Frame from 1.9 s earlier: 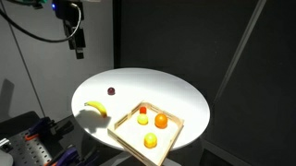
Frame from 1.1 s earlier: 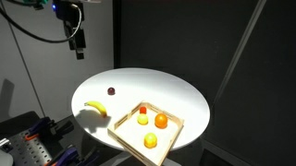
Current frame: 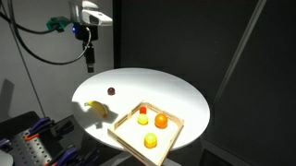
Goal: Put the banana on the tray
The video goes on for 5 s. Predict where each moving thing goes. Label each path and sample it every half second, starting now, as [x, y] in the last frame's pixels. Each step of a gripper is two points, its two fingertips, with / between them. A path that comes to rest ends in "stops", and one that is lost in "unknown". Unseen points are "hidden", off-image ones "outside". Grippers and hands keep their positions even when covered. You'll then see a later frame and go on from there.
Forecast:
gripper: [90, 73]/[88, 64] [95, 80]/[96, 71] [99, 87]/[101, 79] [100, 97]/[103, 88] [100, 104]/[103, 95] [99, 109]/[103, 100] [100, 108]/[103, 100] [100, 108]/[103, 100] [98, 110]/[101, 101] [97, 113]/[100, 104] [98, 112]/[101, 104]

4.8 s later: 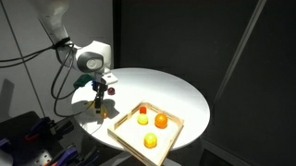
gripper: [98, 113]/[101, 105] [99, 110]/[102, 102] [101, 109]/[105, 101] [99, 109]/[106, 102] [100, 112]/[107, 105] [101, 113]/[107, 106] [101, 114]/[108, 107] [100, 113]/[108, 105] [98, 111]/[106, 104] [96, 111]/[104, 104] [97, 112]/[103, 107]

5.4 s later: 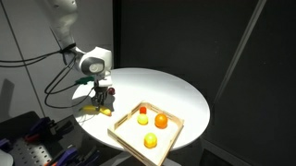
yellow banana: [96, 109] [91, 102] [94, 95] [100, 91] [107, 88] [118, 86] [126, 87] [128, 88] [128, 88] [129, 87] [133, 85]
gripper: [97, 111]/[101, 108] [93, 104]/[96, 101] [95, 97]/[98, 94] [99, 94]/[101, 91] [108, 91]/[107, 88] [120, 89]/[118, 86] [128, 89]/[126, 87] [130, 90]/[128, 88] [130, 90]/[128, 87] [131, 90]/[128, 87] [134, 86]/[131, 83]

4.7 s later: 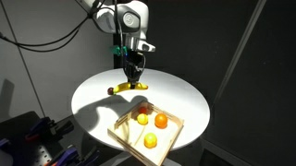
yellow banana: [130, 86] [134, 85] [139, 86] [142, 93] [144, 100] [146, 107] [141, 122] [139, 129] stops
small yellow lemon: [142, 119] [142, 119] [142, 119] [142, 119] [142, 119] [142, 119] [142, 116] [146, 116] stops
gripper: [132, 89]/[129, 86] [135, 86]/[132, 82] [142, 88]/[137, 85] [145, 94]/[141, 91] [147, 102]/[143, 99] [148, 109]/[144, 105] [152, 112]/[145, 105] [155, 110]/[147, 101] [153, 103]/[146, 95] [146, 95]/[136, 88] [141, 90]/[130, 83]

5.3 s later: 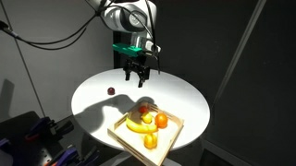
gripper: [139, 87]/[128, 81] [138, 81]/[126, 75] [134, 75]/[122, 70] [127, 72]/[115, 66] [123, 72]/[112, 67] [123, 72]/[111, 67] [117, 72]/[105, 67] [109, 71]/[96, 66] [101, 67]/[91, 62] [96, 64]/[87, 58] [89, 63]/[80, 57]

